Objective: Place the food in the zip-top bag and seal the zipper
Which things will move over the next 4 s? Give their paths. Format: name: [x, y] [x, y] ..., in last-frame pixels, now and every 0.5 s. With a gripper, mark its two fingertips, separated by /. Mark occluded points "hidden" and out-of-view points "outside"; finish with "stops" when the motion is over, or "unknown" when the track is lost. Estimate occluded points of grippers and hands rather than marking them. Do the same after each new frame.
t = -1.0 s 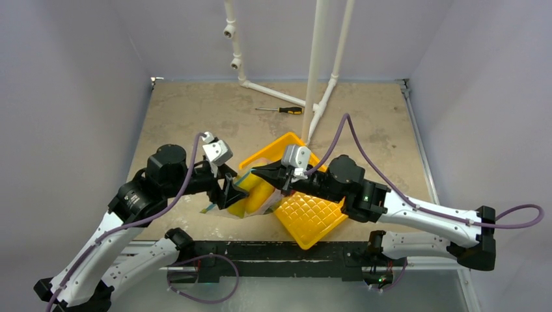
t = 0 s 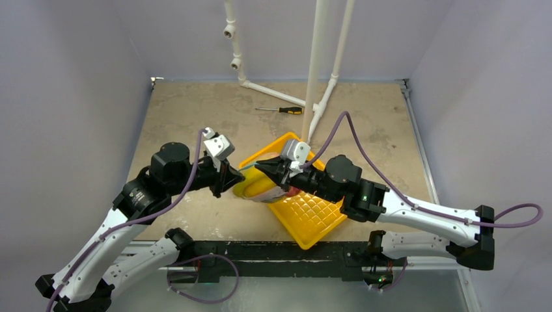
clear zip-top bag with toy fruit: [262, 183] [246, 167] [226, 149] [219, 150] [216, 159] [219, 162] [222, 166] stops
robot's left gripper: [244, 175]/[245, 176] [230, 160]/[230, 161] [203, 137]/[204, 137] [217, 149]/[218, 149] [229, 166]/[233, 166] [232, 161]/[246, 164] [225, 151]/[251, 159] [210, 147]/[236, 150] [199, 144]/[226, 145]
robot's right gripper: [254, 165]/[255, 163] [266, 152]/[276, 140] [266, 156]/[275, 144] [269, 161]/[278, 150] [273, 164]/[282, 152] [272, 166]/[288, 150] [280, 151]/[303, 138] [326, 114]/[348, 113] [341, 118]/[362, 116]

